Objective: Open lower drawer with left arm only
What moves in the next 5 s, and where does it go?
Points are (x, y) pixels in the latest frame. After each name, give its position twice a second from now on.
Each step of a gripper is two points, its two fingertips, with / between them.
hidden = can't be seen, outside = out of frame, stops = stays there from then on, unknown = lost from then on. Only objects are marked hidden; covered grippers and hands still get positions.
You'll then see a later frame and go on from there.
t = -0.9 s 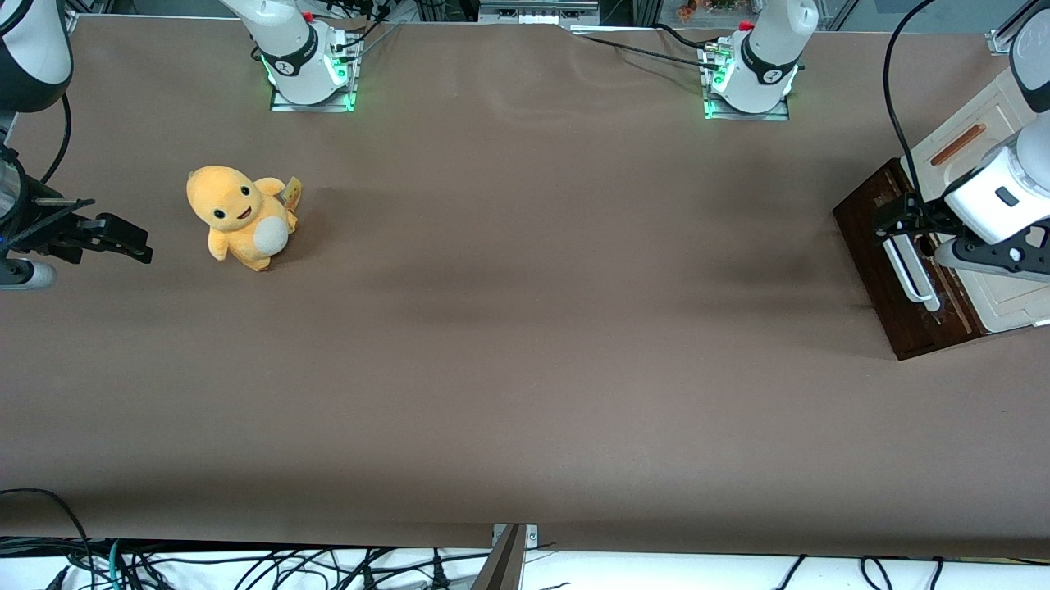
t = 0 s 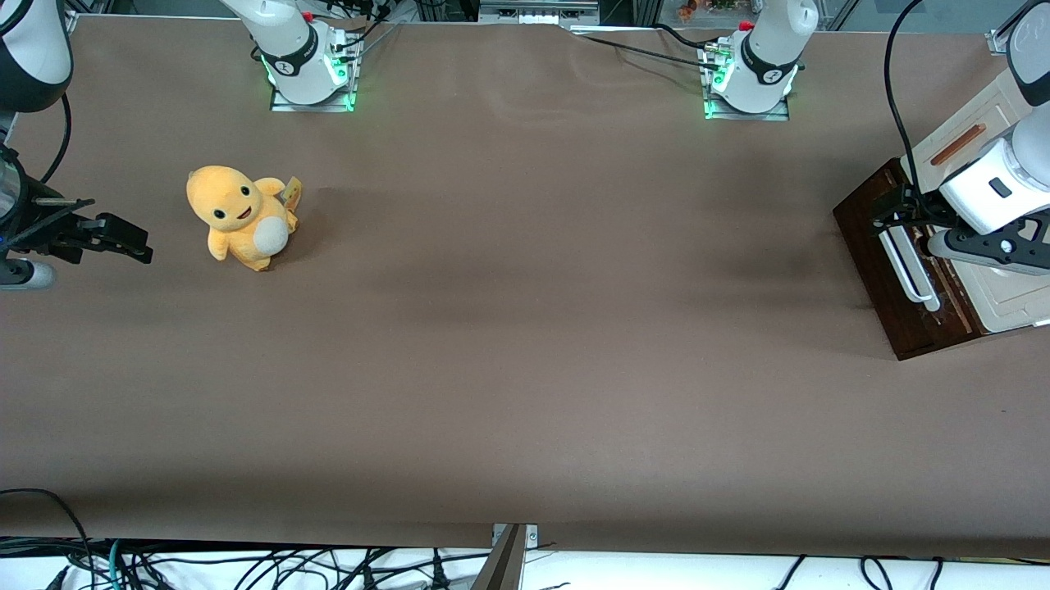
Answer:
gripper: (874, 231)/(938, 243) (873, 231)/(937, 243) (872, 231)/(935, 243) (870, 231)/(933, 243) (869, 231)/(932, 243) (842, 250)/(899, 253) (800, 284)/(853, 275) (842, 292)/(894, 281) (873, 280)/(924, 270) (897, 273)/(926, 268) (906, 270)/(919, 269)

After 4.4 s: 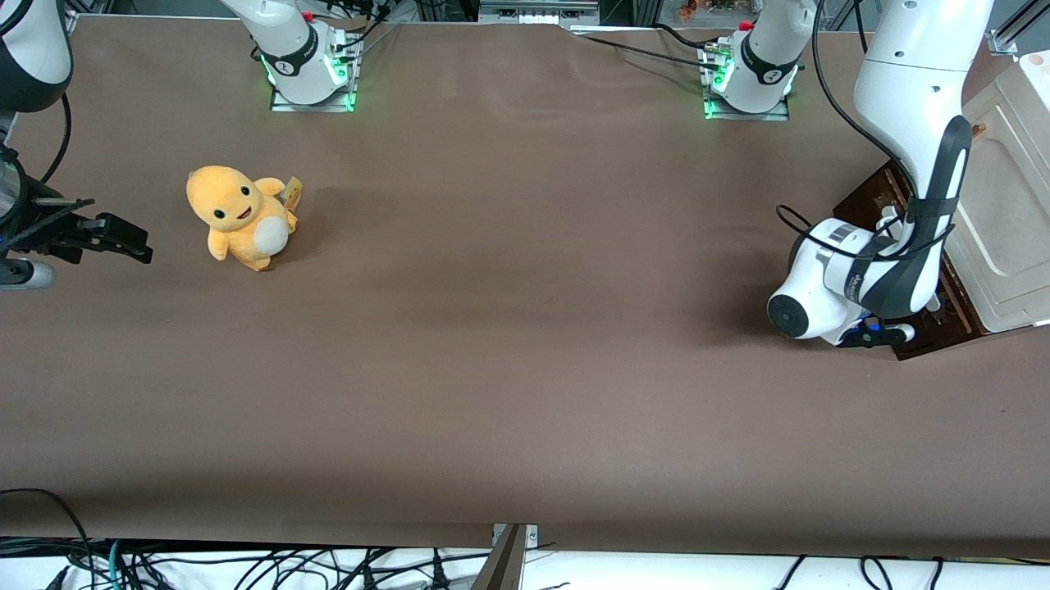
wooden lower drawer with white handle: (948, 256) (939, 257) (929, 258) (919, 259) (911, 261) stops
gripper: (890, 275)/(925, 269) (906, 270)/(919, 269) (899, 272)/(911, 271) (872, 278)/(885, 277) (862, 280)/(874, 278) (841, 284)/(880, 281) (801, 300)/(857, 295) (810, 303)/(866, 299) (869, 249)/(932, 261) (875, 208)/(938, 222) (869, 195)/(930, 209)

